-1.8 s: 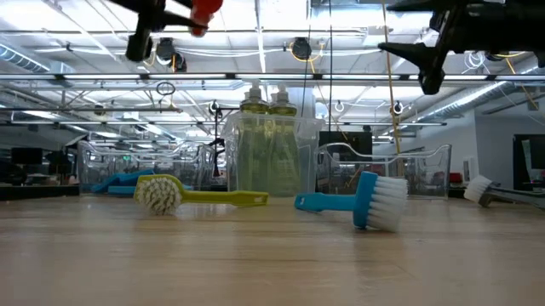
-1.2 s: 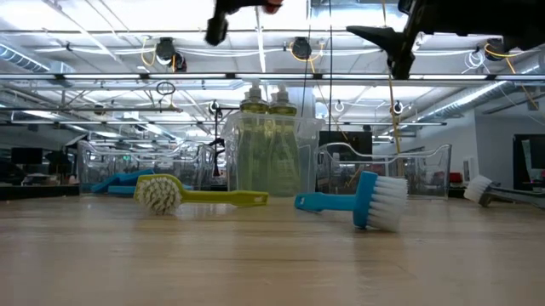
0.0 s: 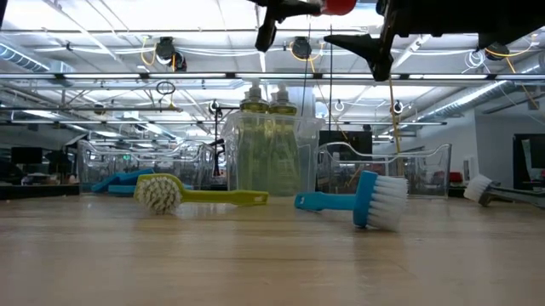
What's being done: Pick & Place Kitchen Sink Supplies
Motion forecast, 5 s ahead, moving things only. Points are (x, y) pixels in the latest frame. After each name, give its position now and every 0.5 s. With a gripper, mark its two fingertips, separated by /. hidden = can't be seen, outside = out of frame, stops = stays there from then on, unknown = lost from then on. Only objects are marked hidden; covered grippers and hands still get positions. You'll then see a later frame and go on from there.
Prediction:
red and white dish brush: (335, 3) (344, 7) (347, 12) (345, 17) (343, 21) (354, 36) (372, 60) (383, 64) (392, 86) (399, 119) (399, 133)
robot's left gripper: (328, 10)/(330, 4) (337, 19)/(339, 13) (338, 21)/(340, 15) (338, 19)/(340, 13) (337, 22)/outside (333, 30)/outside (329, 28)/outside (321, 46)/(324, 11) (317, 48)/(320, 16) (297, 45)/(303, 19) (269, 66)/(274, 42)
robot's right gripper: outside/(326, 38) outside/(325, 39) (329, 2)/(326, 28) (328, 14)/(327, 21) (328, 13)/(327, 19) (340, 38)/(340, 43) (367, 73)/(369, 77) (391, 69)/(391, 70) (399, 96)/(398, 95) (411, 115)/(409, 113) (410, 125)/(407, 123)

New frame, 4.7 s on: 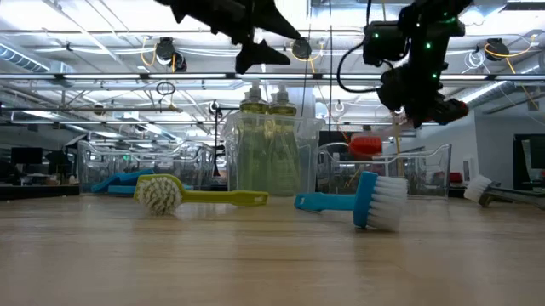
red and white dish brush: (404, 129) (393, 136) (382, 141) (376, 143) (370, 145) stops
robot's left gripper: (289, 62)/(296, 38) (249, 65)/(253, 41) (224, 68)/(227, 44) (221, 75)/(225, 51) (219, 81)/(223, 58) (219, 81)/(223, 57) (221, 76)/(225, 52) stops
robot's right gripper: (415, 122)/(412, 120) (392, 125)/(389, 123) (385, 137)/(382, 134) (377, 137)/(372, 134) (375, 140)/(370, 136) (373, 136)/(368, 132) (373, 141)/(368, 137) (377, 143)/(372, 139) (378, 141)/(373, 137) (373, 140)/(369, 135) (373, 137)/(369, 132)

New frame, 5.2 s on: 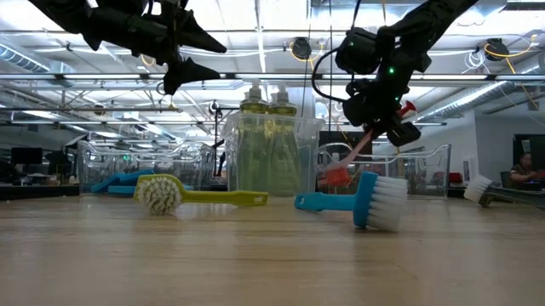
red and white dish brush: (367, 145) (368, 146) (370, 143) (376, 134) (371, 139) (370, 140) (370, 143) (370, 149) (372, 156) (375, 164) (376, 169)
robot's right gripper: (372, 136)/(368, 132) (369, 136)/(366, 131) (374, 138)/(371, 134) (381, 127)/(378, 122) (376, 133)/(373, 128) (375, 133)/(374, 128) (374, 137)/(372, 132) (376, 143)/(372, 133) (377, 135)/(374, 124) (368, 87)/(369, 77) (377, 43)/(379, 32)

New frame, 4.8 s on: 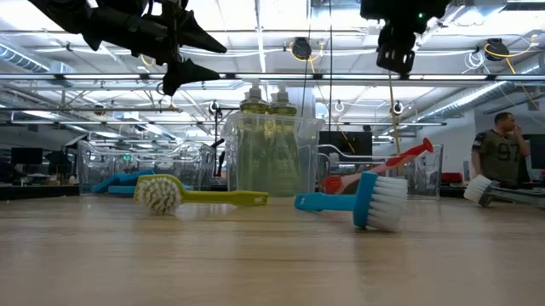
gray dish brush: (513, 194) (513, 194) (513, 194) (513, 194) (513, 194) (513, 194) (513, 194) (514, 195) (512, 195) (484, 158) (442, 97)
robot's right gripper: (378, 49)/(381, 39) (378, 37)/(378, 25) (369, 38)/(370, 27) (342, 35)/(342, 39) (444, 78)/(444, 91) (517, 117)/(523, 121) (528, 157)/outside (519, 207)/(543, 212) (538, 212)/(540, 212) outside outside

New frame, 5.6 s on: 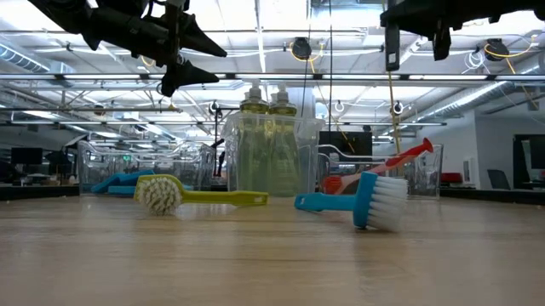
gray dish brush: (392, 23) (402, 23) (413, 23) (389, 51) (377, 94) (378, 125) (379, 148) (383, 166) (381, 184) stops
robot's left gripper: (220, 79)/(225, 55) (220, 79)/(225, 55) (219, 80)/(226, 55) (219, 80)/(226, 55) (219, 80)/(226, 55) (219, 80)/(226, 55) (219, 80)/(226, 55) (219, 80)/(226, 55) (220, 79)/(226, 55) (220, 78)/(226, 53) (221, 72)/(226, 43)
robot's right gripper: (381, 20)/(381, 21) (401, 27)/(402, 27) (401, 23)/(402, 23) (382, 44)/(382, 43) (373, 103)/(373, 103) (371, 131)/(371, 131) (377, 155)/(377, 155) (385, 160)/(385, 159) (386, 149)/(385, 147) (376, 75)/(377, 77) (377, 14)/(372, 21)

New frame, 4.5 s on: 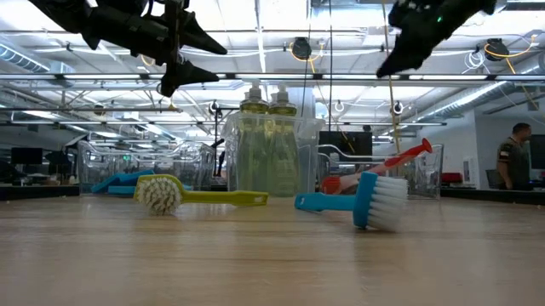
blue dish brush: (356, 201) (356, 201) (356, 201) (356, 201) (356, 201) (356, 201) (356, 201) (361, 200) (353, 195) (339, 182) (318, 85)
robot's left gripper: (220, 78)/(226, 53) (221, 72)/(226, 43) (221, 67)/(225, 36) stops
robot's right gripper: (376, 75)/(377, 77) (377, 14)/(372, 21) (374, 22)/(365, 28) (366, 80)/(355, 79) (343, 113)/(331, 106) (352, 169)/(338, 161) (351, 191)/(338, 183) (346, 198)/(333, 189) (337, 216)/(328, 210) (323, 187)/(322, 186) (307, 92)/(306, 90)

